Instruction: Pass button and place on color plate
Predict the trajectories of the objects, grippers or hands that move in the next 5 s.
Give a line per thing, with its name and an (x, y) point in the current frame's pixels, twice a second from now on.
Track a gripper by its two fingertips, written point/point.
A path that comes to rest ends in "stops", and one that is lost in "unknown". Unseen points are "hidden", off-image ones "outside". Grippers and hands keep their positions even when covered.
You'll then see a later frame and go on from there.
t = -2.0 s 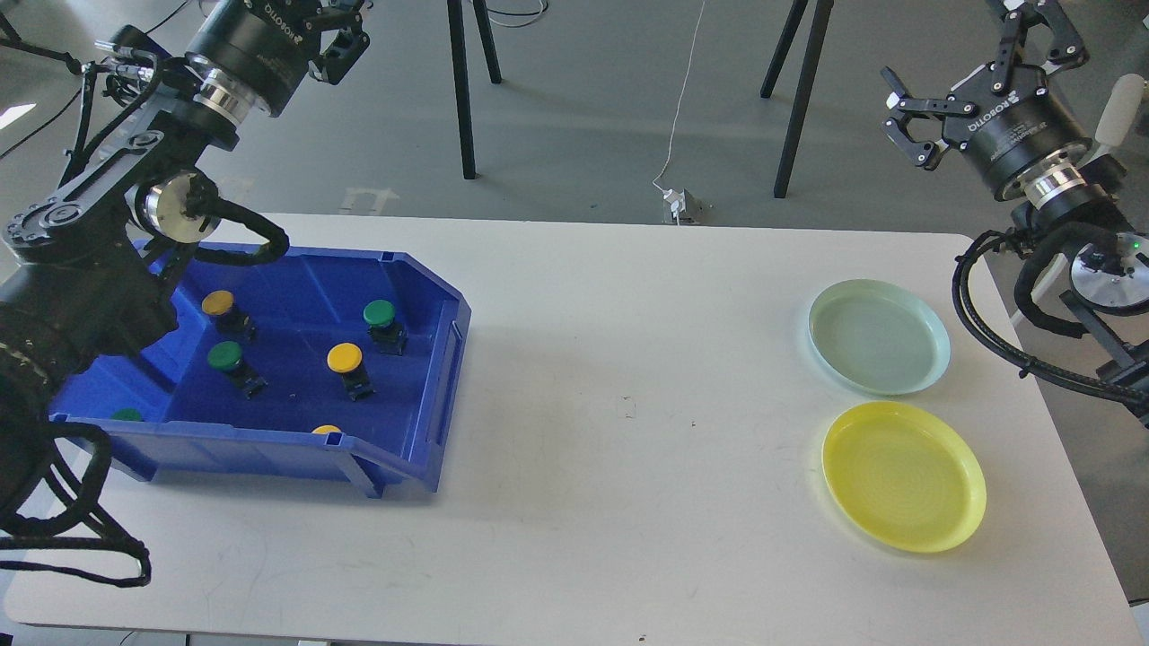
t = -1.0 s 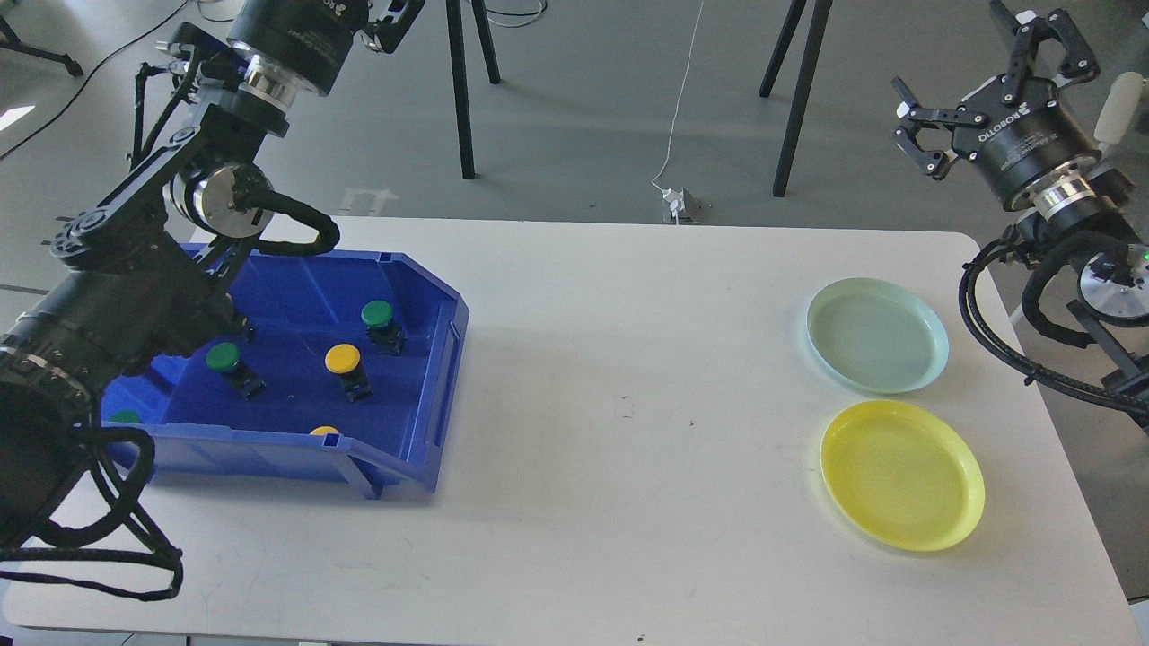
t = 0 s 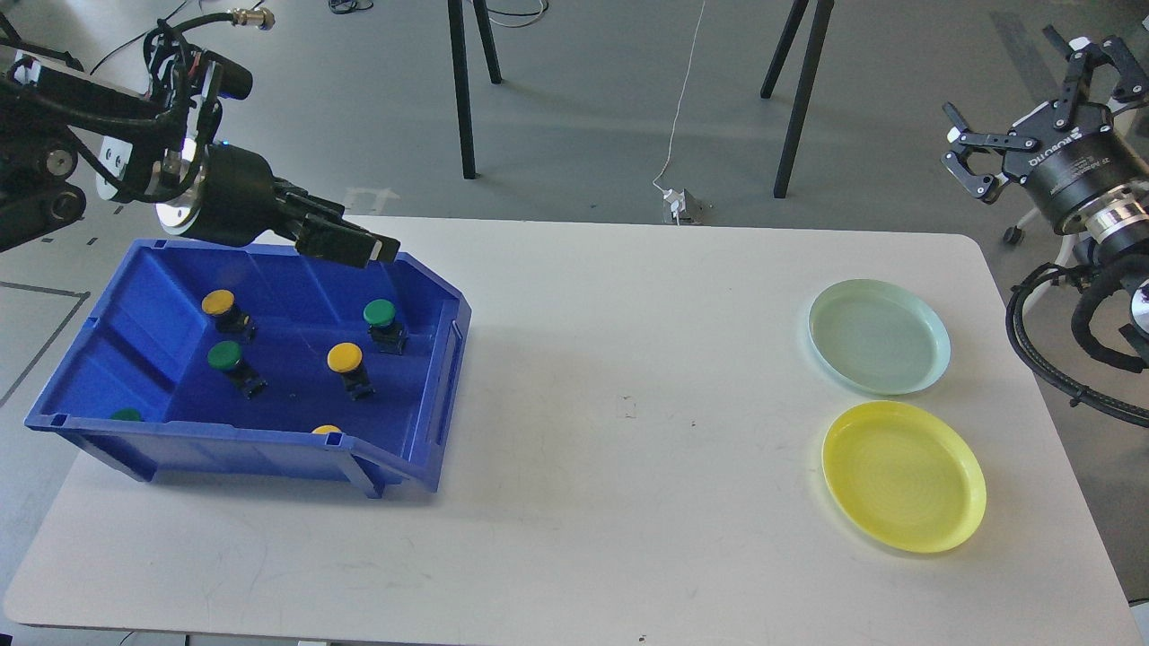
robot's left gripper: (378, 251)/(324, 221) (318, 336)/(263, 313) (321, 350)/(265, 329) (360, 362)/(306, 341) (369, 367)/(316, 346) (370, 367)/(318, 346) (375, 358)/(322, 338) (373, 360)/(320, 339) (361, 361)/(307, 342) (368, 366)/(325, 351) (357, 366)/(338, 359)
robot's right gripper: (1046, 31)/(953, 101) (1044, 65)/(955, 131) (1037, 69)/(949, 135) (1036, 75)/(949, 141) (1036, 84)/(949, 148) (1019, 87)/(934, 152) (1018, 99)/(933, 163) (1019, 100)/(935, 163) (1019, 102)/(935, 165) (1017, 110)/(934, 173) (1017, 113)/(933, 176)

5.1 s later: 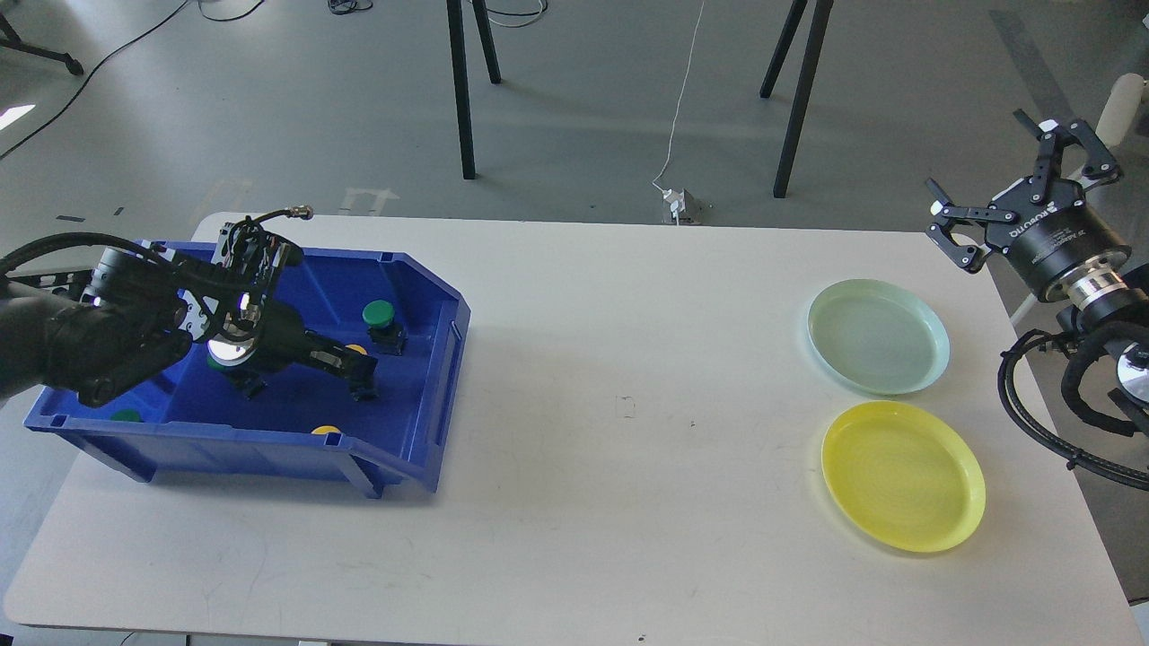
yellow push button: (357, 371) (343, 355) (289, 268) (469, 207) (569, 178) (604, 201) (601, 199) (601, 199) (601, 198) (634, 198) (833, 262)
robot's left gripper: (354, 365)/(340, 360) (335, 345)/(323, 342) (278, 248)/(266, 246) (497, 204)/(494, 216) (534, 163)/(534, 179) (579, 190)/(576, 202) (577, 189)/(574, 201) (575, 189)/(572, 201) (571, 184)/(567, 200) (564, 159)/(554, 205) (569, 156)/(562, 206)
robot's right gripper: (1016, 114)/(933, 177) (1016, 121)/(933, 183) (1026, 118)/(944, 181) (972, 68)/(878, 144) (841, 134)/(772, 212) (724, 171)/(669, 252) (645, 164)/(601, 249) (617, 176)/(597, 215) (609, 193)/(609, 193) (640, 189)/(640, 189) (867, 266)/(867, 267)

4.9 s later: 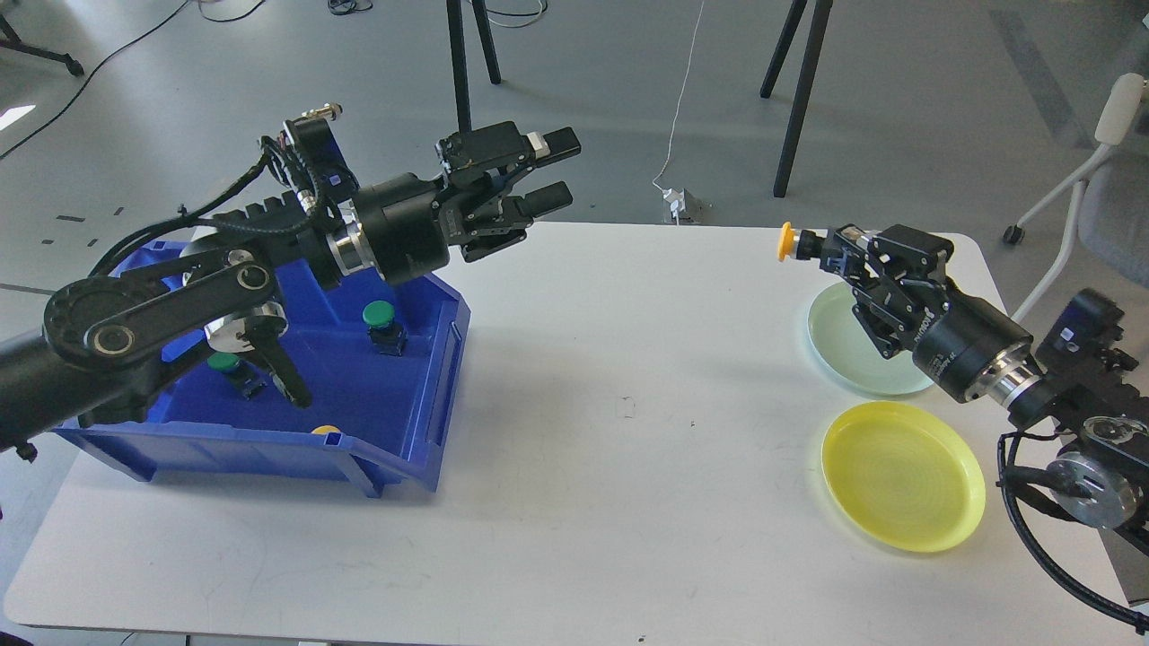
yellow push button: (822, 248) (923, 382) (934, 461) (878, 499) stops
robot's left gripper: (569, 155)/(562, 205) (570, 156)/(563, 207) (570, 157)/(563, 208) (570, 157)/(563, 208) (461, 144)/(454, 196) (265, 246)/(215, 239) (244, 306)/(189, 288) (225, 355)/(168, 337) (232, 356)/(175, 341) (245, 373)/(189, 357) (244, 374)/(188, 360)
robot's right gripper: (847, 250)/(846, 250) (946, 383)/(947, 387) (956, 450)/(965, 474) (943, 446)/(958, 492) (954, 287)/(943, 345) (994, 138)/(908, 212) (989, 163)/(906, 234) (986, 168)/(903, 240) (985, 180)/(904, 251) stops

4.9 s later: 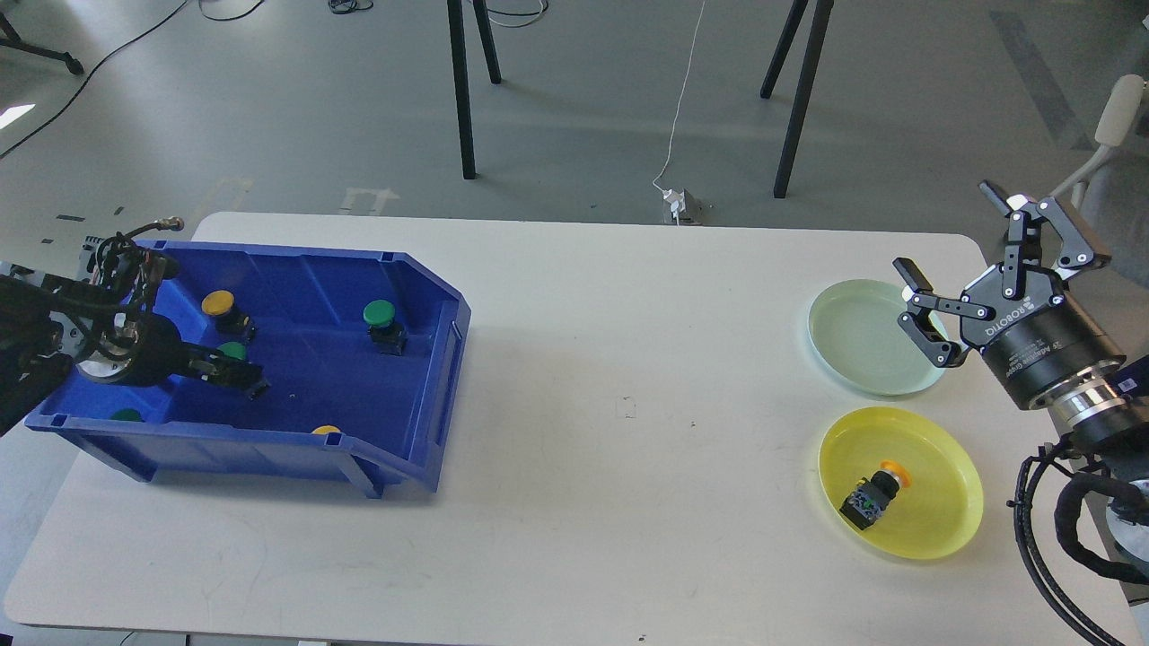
green push button: (242, 370) (242, 370) (242, 366) (241, 355) (255, 354) (258, 353) (259, 353) (261, 353) (264, 353) stops
robot's left gripper: (245, 375)/(189, 360) (249, 373)/(193, 359) (238, 369)/(212, 363) (225, 371)/(215, 368) (228, 339)/(218, 335) (228, 343)/(189, 329) (245, 354)/(198, 341) (265, 349)/(216, 339) (276, 346)/(230, 337) (271, 343)/(230, 336) (280, 346)/(244, 339)
robot's right gripper: (984, 185)/(903, 255) (982, 191)/(903, 261) (983, 193)/(903, 262) (983, 204)/(904, 272) (988, 202)/(909, 270) (988, 207)/(909, 275) stops

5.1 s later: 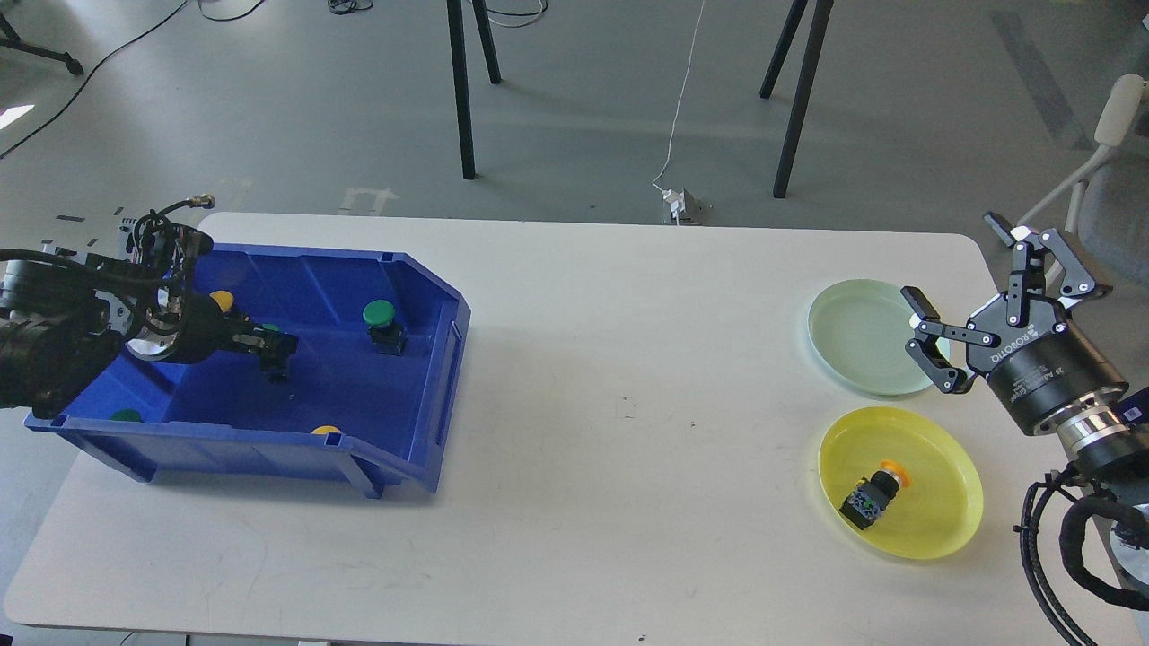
green push button: (271, 352) (270, 350) (287, 358) (289, 328) (383, 184) (562, 134) (597, 148) stops
robot's left gripper: (280, 348)/(249, 343) (261, 344)/(251, 342) (278, 351)/(270, 349) (275, 333)/(267, 330) (372, 142)/(366, 145) (550, 108)/(548, 115) (572, 145)/(570, 152) stops
robot's right gripper: (988, 217)/(911, 284) (989, 219)/(911, 286) (986, 222)/(909, 288) (981, 223)/(904, 289) (984, 216)/(907, 283) (877, 181)/(815, 256) (736, 145)/(684, 222) (673, 119)/(620, 197) (633, 114)/(586, 187) (596, 124)/(588, 137) (600, 136)/(600, 137)

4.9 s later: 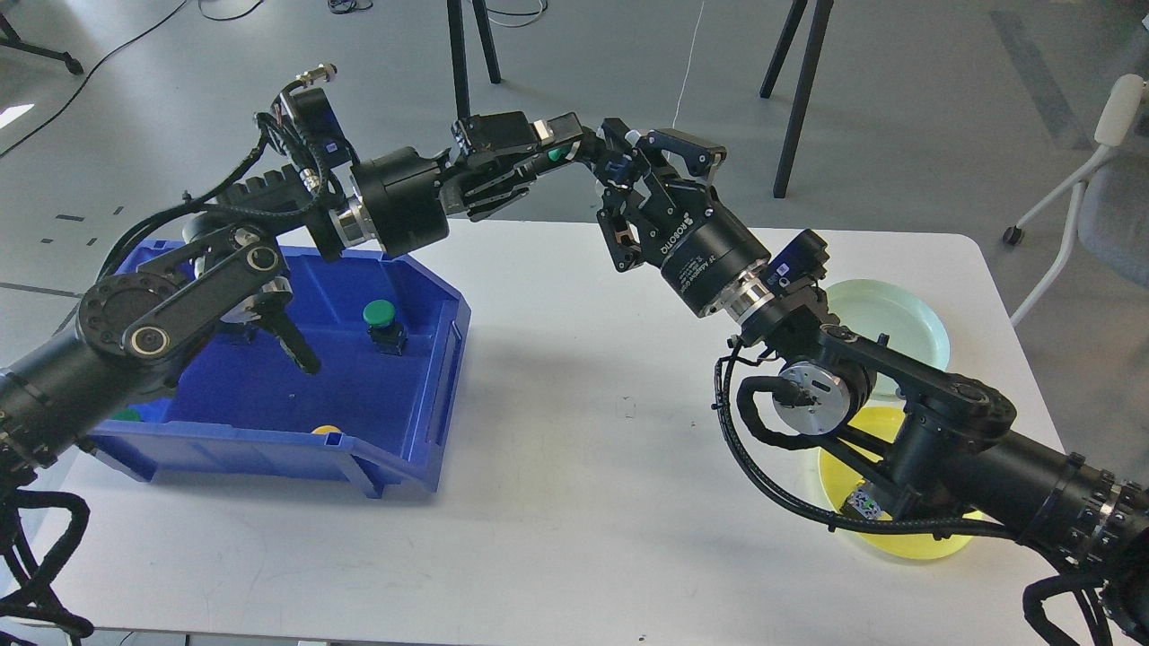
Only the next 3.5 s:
green push button: (596, 154) (625, 152) (766, 173) (906, 194) (944, 269) (944, 321) (912, 348) (871, 348)
robot's left gripper: (572, 144)/(569, 154) (570, 128)/(560, 167) (567, 121)/(559, 162) (569, 122)/(560, 163) (569, 121)/(560, 162) (570, 120)/(560, 162) (568, 117)/(560, 161) (431, 49)/(444, 113)
robot's right gripper: (599, 136)/(598, 137) (614, 132)/(613, 133) (753, 139)/(752, 139) (921, 193)/(921, 194) (964, 265)/(964, 267) (961, 297)/(968, 334) (940, 276)/(947, 329) (962, 91)/(912, 164)

